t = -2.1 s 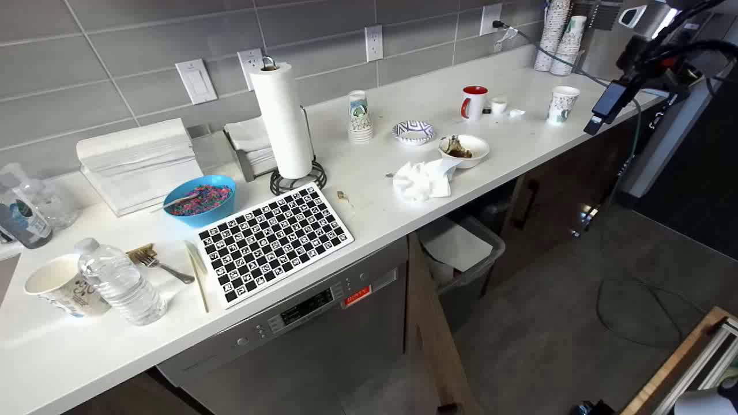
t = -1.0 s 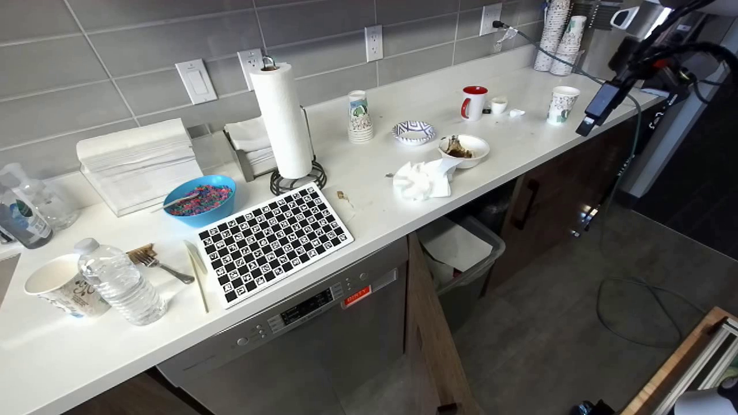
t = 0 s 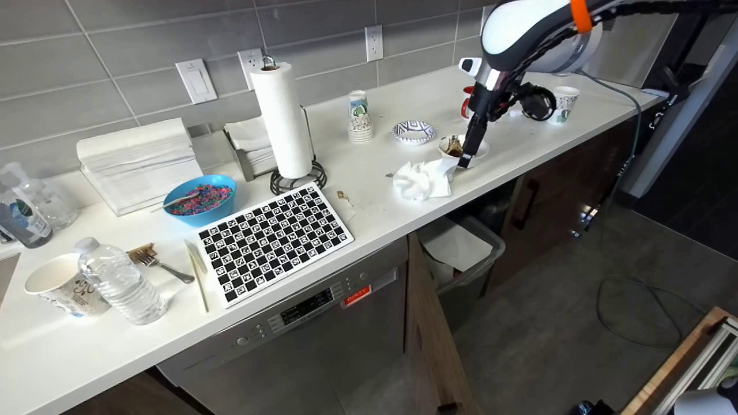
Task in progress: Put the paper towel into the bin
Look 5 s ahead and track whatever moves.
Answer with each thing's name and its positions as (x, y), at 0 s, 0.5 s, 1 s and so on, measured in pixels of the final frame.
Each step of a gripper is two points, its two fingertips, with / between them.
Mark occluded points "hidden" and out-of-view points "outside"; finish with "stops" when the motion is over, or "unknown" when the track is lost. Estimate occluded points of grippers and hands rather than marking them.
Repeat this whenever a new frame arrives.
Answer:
gripper: (466, 150)/(464, 166) (435, 150)/(434, 167) (434, 146)/(426, 163) (429, 153)/(409, 169) (444, 162)/(416, 172) (447, 172)/(416, 176) (443, 178)/(413, 181) (434, 184)/(414, 185) (418, 178)/(415, 179) stops

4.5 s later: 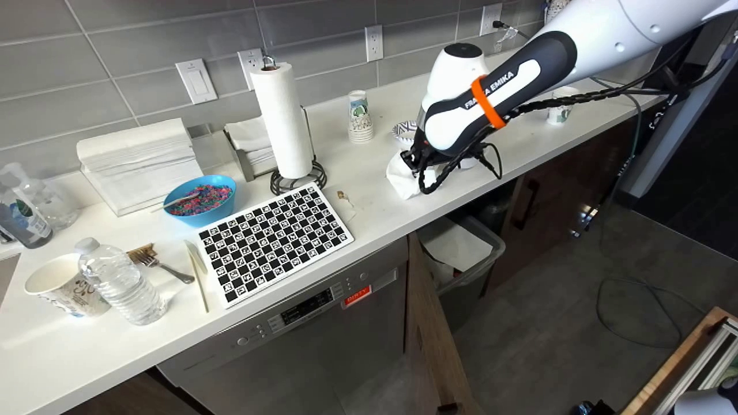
crumpled white paper towel: (419, 173) (431, 183) (444, 193) (469, 205) (497, 229) (513, 245) (507, 245) (498, 241) (496, 247) (488, 259) (471, 260)
gripper: (416, 175)/(415, 175) (414, 174)/(412, 174) (425, 189)/(424, 190) (469, 205)/(469, 205) (500, 232)/(500, 233) (515, 247)/(514, 247) (511, 245)/(510, 246) (498, 242)/(496, 243) (502, 250)/(501, 250) (491, 263)/(489, 263) (471, 263)/(469, 263)

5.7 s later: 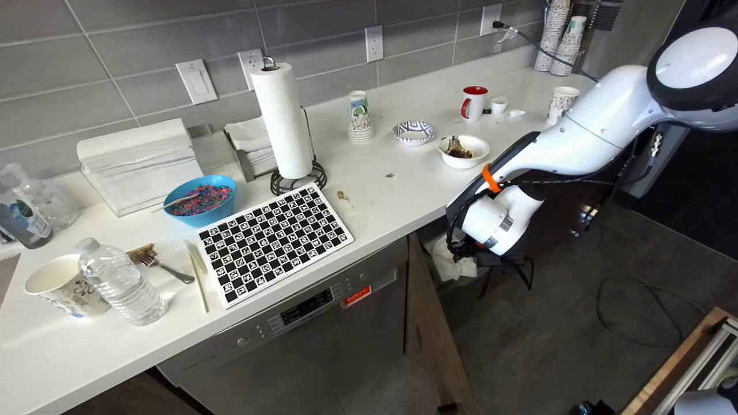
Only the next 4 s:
gripper: (456, 260)/(454, 260) (451, 261)/(450, 261) (448, 254)/(447, 254) (456, 252)/(445, 250) (465, 255)/(443, 250) (479, 260)/(455, 260) (491, 272)/(468, 279) (508, 257)/(489, 273) (503, 243)/(484, 260)

